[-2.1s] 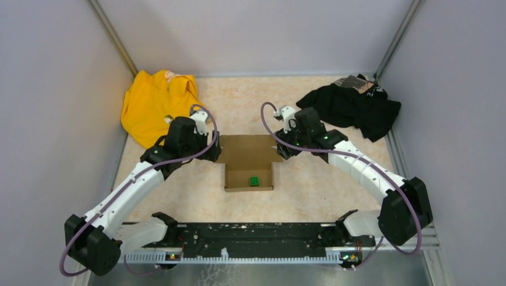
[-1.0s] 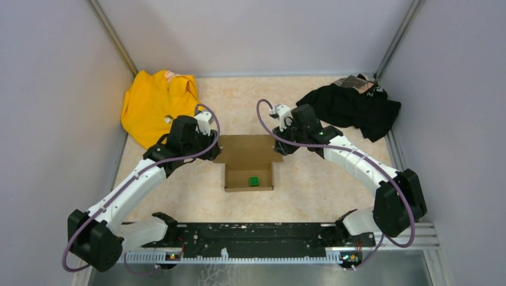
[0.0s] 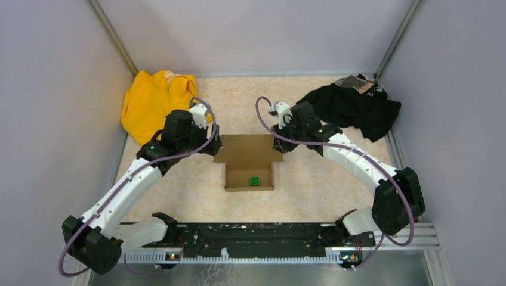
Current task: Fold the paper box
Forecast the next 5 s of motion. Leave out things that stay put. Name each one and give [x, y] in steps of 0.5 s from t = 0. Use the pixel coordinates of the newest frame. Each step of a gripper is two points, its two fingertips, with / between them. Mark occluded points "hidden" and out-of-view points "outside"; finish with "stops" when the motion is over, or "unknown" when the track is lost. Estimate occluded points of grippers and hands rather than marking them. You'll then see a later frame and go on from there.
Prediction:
brown cardboard box: [249, 163] [249, 163] [249, 163] [249, 163] [249, 162] [250, 161] [251, 154] [253, 147] [254, 144] stops
small green block: [254, 182] [254, 182] [254, 182] [254, 182] [255, 181] [256, 180] [258, 172] [260, 164] [261, 161] stops
robot's left gripper: [203, 138]/[221, 143] [212, 144]/[225, 149] [216, 145]/[224, 148] [214, 150]/[220, 153] [214, 152]/[219, 154] [214, 150]/[218, 152] [212, 143]/[223, 147] [216, 131]/[225, 135] [219, 133]/[225, 137] [222, 135]/[224, 136] [224, 135]/[224, 135]
robot's right gripper: [274, 147]/[277, 144] [273, 148]/[276, 145] [273, 149]/[276, 146] [273, 149]/[276, 146] [274, 149]/[276, 147] [276, 148]/[277, 147] [274, 136]/[275, 135] [277, 129]/[278, 128] stops

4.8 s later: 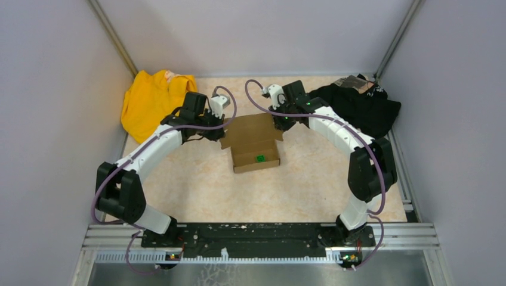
brown cardboard box: [254, 142] [253, 141] [255, 144] [260, 142] [259, 135] [260, 130] [259, 133] [258, 135] [256, 137] [255, 140] [255, 143]
small green block: [260, 159] [259, 159] [259, 160] [266, 158] [262, 152] [265, 146] [263, 148] [264, 148] hidden hidden [258, 148]
robot's left gripper: [224, 135]/[224, 135] [224, 134]/[224, 134] [228, 135]/[228, 135] [235, 134]/[235, 134] [237, 123]/[237, 123] [239, 119]/[239, 119] [238, 123]/[238, 123] [236, 126]/[236, 126] [236, 132]/[236, 132] [236, 142]/[236, 142] [231, 151]/[231, 151]
robot's right gripper: [276, 127]/[277, 127] [276, 128]/[277, 128] [278, 130]/[278, 130] [283, 128]/[284, 128] [283, 126]/[283, 126] [283, 122]/[284, 122] [282, 124]/[282, 124] [281, 126]/[281, 126] [280, 131]/[280, 131] [280, 139]/[280, 139] [277, 151]/[286, 151]

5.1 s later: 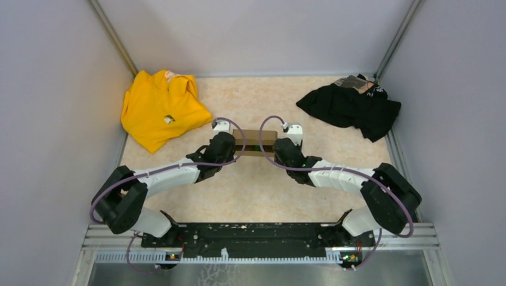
robot's left gripper: [230, 151]/[230, 151] [230, 150]/[230, 150] [228, 151]/[234, 151] [229, 155]/[237, 156] [224, 153]/[233, 153] [240, 148]/[248, 148] [236, 144]/[244, 144] [220, 149]/[239, 147] [222, 140]/[238, 140] [227, 145]/[242, 146] [232, 150]/[246, 149]
robot's right gripper: [278, 153]/[289, 153] [280, 138]/[292, 137] [262, 132]/[272, 131] [261, 141]/[270, 140] [263, 147]/[272, 146] [265, 150]/[274, 148] [270, 143]/[279, 141] [276, 144]/[292, 146] [270, 147]/[283, 149] stops

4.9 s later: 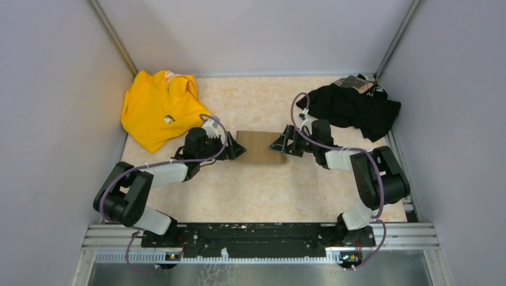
robot's left gripper: [231, 149]/[245, 149] [234, 150]/[247, 150] [233, 145]/[246, 146] [231, 146]/[244, 147] [231, 154]/[244, 154] [227, 147]/[241, 149] [218, 142]/[235, 144] [221, 145]/[232, 147] [223, 148]/[235, 151] stops
robot's right gripper: [269, 146]/[281, 150] [268, 145]/[280, 148] [269, 142]/[280, 144] [270, 142]/[282, 143] [271, 149]/[283, 151] [277, 149]/[292, 148] [285, 147]/[297, 142] [284, 143]/[292, 138] [281, 142]/[288, 138] [279, 142]/[285, 139] [281, 141]/[285, 139]

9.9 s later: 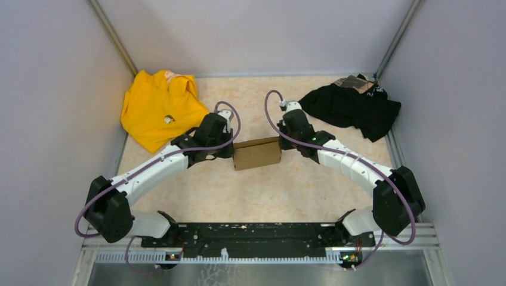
robot's right gripper: [280, 141]/[280, 141] [280, 141]/[280, 141] [280, 141]/[280, 141] [280, 141]/[280, 141] [280, 141]/[280, 141] [281, 148]/[281, 148] [280, 150]/[286, 149] [278, 149]/[288, 147] [270, 135]/[276, 134] [270, 149]/[273, 148] [270, 145]/[273, 145]

